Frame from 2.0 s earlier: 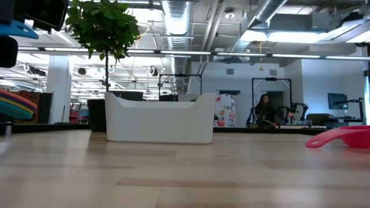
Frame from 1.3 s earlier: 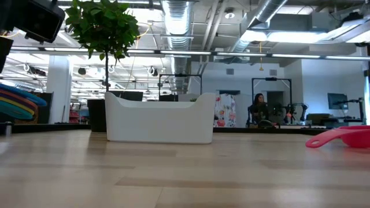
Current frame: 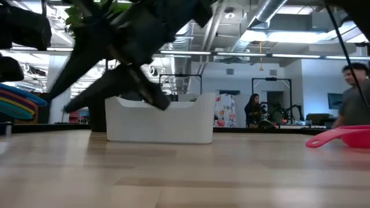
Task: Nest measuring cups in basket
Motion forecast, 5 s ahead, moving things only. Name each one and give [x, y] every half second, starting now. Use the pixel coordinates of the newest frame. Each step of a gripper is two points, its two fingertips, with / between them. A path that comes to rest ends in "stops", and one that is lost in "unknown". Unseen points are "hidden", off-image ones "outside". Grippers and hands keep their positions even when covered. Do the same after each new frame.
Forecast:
pink measuring cup: [348, 136] [348, 136] [348, 136] [348, 136] [348, 136] [348, 136] [348, 136] [347, 136] [331, 136] [284, 128] [264, 73]
robot's left gripper: outside outside outside [3, 117]/outside [14, 73]/[6, 64] [61, 41]/[58, 32] [87, 52]/[88, 46] [101, 72]/[104, 67] [107, 63]/[111, 57] [98, 38]/[100, 32] [99, 30]/[101, 21]
robot's right gripper: [54, 90]/[71, 105] [57, 91]/[72, 103] [52, 102]/[66, 112] [54, 90]/[65, 100] [137, 59]/[145, 65] [247, 65]/[252, 68] [334, 106]/[326, 108] [346, 132]/[331, 132] [329, 132]/[328, 133] [303, 120]/[303, 120] [285, 70]/[285, 70]

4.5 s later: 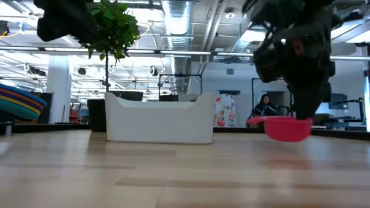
pink measuring cup: [284, 128] [264, 73] [215, 39] [193, 25] [192, 30] [138, 23] [50, 8] [16, 12] [18, 30] [18, 53] [18, 76]
robot's left gripper: [98, 38]/[100, 32] [99, 30]/[101, 21] [161, 22]/[167, 5] [189, 36]/[195, 19] [196, 32]/[197, 28] [185, 24]/[185, 24] outside [35, 0]/[35, 0] [6, 9]/[5, 4] [6, 44]/[3, 22] outside
robot's right gripper: [303, 120]/[303, 120] [285, 70]/[285, 70] [220, 33]/[221, 34] [209, 28]/[209, 29] [210, 29]/[210, 29] [210, 16]/[214, 28] [220, 15]/[229, 35] [217, 25]/[225, 41] [218, 25]/[227, 42] [237, 33]/[247, 50] [254, 40]/[264, 59]

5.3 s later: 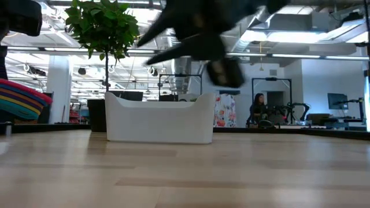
blue measuring cup: [16, 94] [12, 100] [7, 97] stops
pink measuring cup: [18, 90] [14, 97] [9, 93] stops
stack of multicolored measuring cups: [17, 105] [12, 112] [6, 108] stops
robot's left gripper: outside outside outside [25, 49]/[24, 41] [43, 42]/[44, 34] [72, 61]/[75, 54] [75, 75]/[79, 67] [62, 77]/[65, 69] [57, 82]/[59, 75] [66, 66]/[68, 58] [85, 34]/[87, 26]
robot's right gripper: [139, 41]/[149, 59] [15, 77]/[27, 90] [34, 73]/[47, 84] [164, 61]/[170, 67] [273, 63]/[274, 69] outside outside outside outside outside outside

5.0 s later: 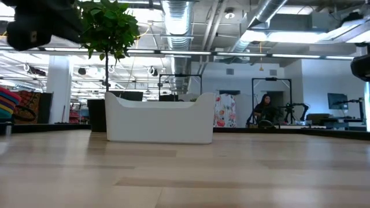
green measuring cup: hidden hidden hidden hidden hidden hidden [227, 36] [176, 8] [177, 10] [176, 3] [173, 5]
robot's left gripper: [85, 34]/[87, 26] [98, 7]/outside [97, 9]/[98, 1] [97, 9]/[98, 1] [97, 8]/[98, 0] [99, 1]/outside outside outside outside [168, 11]/outside [177, 8]/outside
robot's right gripper: outside outside outside outside outside outside [210, 23]/[211, 25] [185, 10]/[186, 12] [191, 18]/[192, 19] [185, 3]/[186, 3] [185, 9]/[186, 10]

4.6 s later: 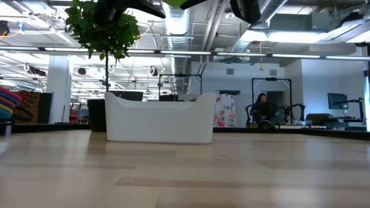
green measuring cup: [175, 1] [173, 6] [173, 7] [159, 12] [139, 17] hidden hidden [10, 32] [10, 54] [9, 75] [9, 88]
robot's left gripper: [170, 12]/outside [174, 9]/outside [179, 5]/outside [183, 9]/[186, 2] outside outside outside outside outside outside outside
robot's right gripper: [183, 2]/[183, 2] [186, 12]/[187, 13] [188, 16]/[188, 17] [186, 14]/[187, 15] outside/[192, 9] outside/[197, 9] outside/[194, 13] outside/[193, 16] outside/[194, 16] outside/[194, 14] outside/[192, 9]

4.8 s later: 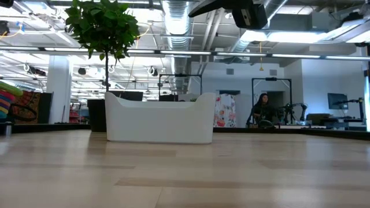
robot's right gripper: outside/[194, 14] outside/[163, 21] outside/[81, 6] [19, 30]/[37, 50] [41, 71]/[52, 83] outside/[10, 97] [16, 78]/[26, 90] [32, 16]/[42, 31] [81, 15]/[93, 30] outside/[118, 5] outside

